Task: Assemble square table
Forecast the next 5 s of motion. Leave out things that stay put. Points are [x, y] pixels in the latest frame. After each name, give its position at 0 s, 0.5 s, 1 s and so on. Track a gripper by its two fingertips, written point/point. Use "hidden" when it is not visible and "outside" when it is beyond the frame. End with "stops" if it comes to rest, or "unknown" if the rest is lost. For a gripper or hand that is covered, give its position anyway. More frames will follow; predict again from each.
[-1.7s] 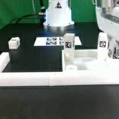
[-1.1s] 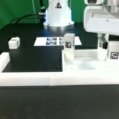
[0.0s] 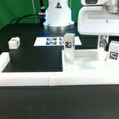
gripper: [110, 51]/outside [114, 51]/outside [116, 51]/outside [103, 54]/outside [105, 54]/outside [108, 52]/[117, 54] [112, 51]/[115, 54] [111, 51]/outside [105, 52]/outside [106, 54]/outside [107, 53]/[118, 55]

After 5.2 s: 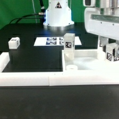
gripper: [108, 53]/[116, 55] [111, 52]/[113, 56] [112, 51]/outside [106, 52]/outside [103, 54]/outside [107, 54]/[118, 56] [107, 53]/[114, 56] [111, 52]/[111, 56] [110, 52]/[110, 56] [111, 47]/[111, 55] [114, 34]/[115, 40]

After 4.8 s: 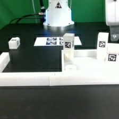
gripper: [114, 33]/[115, 40] [114, 34]/[115, 40] [106, 32]/[109, 37] [84, 24]/[96, 26] [77, 26]/[95, 26] [40, 31]/[59, 30] [17, 32]/[35, 31] [13, 33]/[31, 32] outside/[13, 39] [5, 39]/[21, 38] outside/[15, 39]

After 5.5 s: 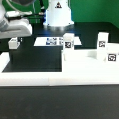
white table leg with markers: [14, 43] [14, 43] [14, 43] [15, 43] [15, 43] [14, 39] [14, 33] [14, 25] [26, 25] [40, 28] [55, 31]
gripper: [2, 42]/[18, 40] [7, 43]/[22, 42] [10, 42]/[20, 42] [12, 42]/[18, 42] [12, 42]/[18, 42] [12, 42]/[18, 42] [11, 40]/[18, 40] [11, 23]/[18, 22] [18, 20]/[27, 19] [26, 17]/[36, 18] [45, 27]/[55, 27]

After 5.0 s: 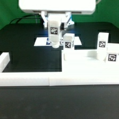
white table leg with markers: [55, 31] [59, 28] [64, 31] [70, 44] [71, 50] [72, 54] [71, 55] stops
gripper: [45, 27]/[55, 27] [57, 23]/[68, 23] [62, 30]/[73, 30] [66, 41]/[77, 41] [67, 48]/[77, 48] [68, 52]/[78, 53] [67, 54]/[77, 54] [61, 53]/[83, 55] [60, 53]/[84, 55] [55, 46]/[80, 47] [58, 44]/[83, 43]

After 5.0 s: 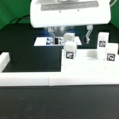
white table leg with markers: [70, 55] [70, 55] [69, 55] [70, 55] [73, 55] [72, 55] [71, 55] [72, 55] [71, 56] [71, 56] [72, 56]
gripper: [58, 44]/[83, 43] [56, 50]/[80, 49] [61, 51]/[75, 51] [64, 51]/[73, 52] [71, 50]/[72, 53] [70, 50]/[84, 54] [65, 51]/[87, 53] [66, 53]/[85, 53] [69, 53]/[78, 54] [71, 53]/[73, 56] [67, 53]/[77, 57]

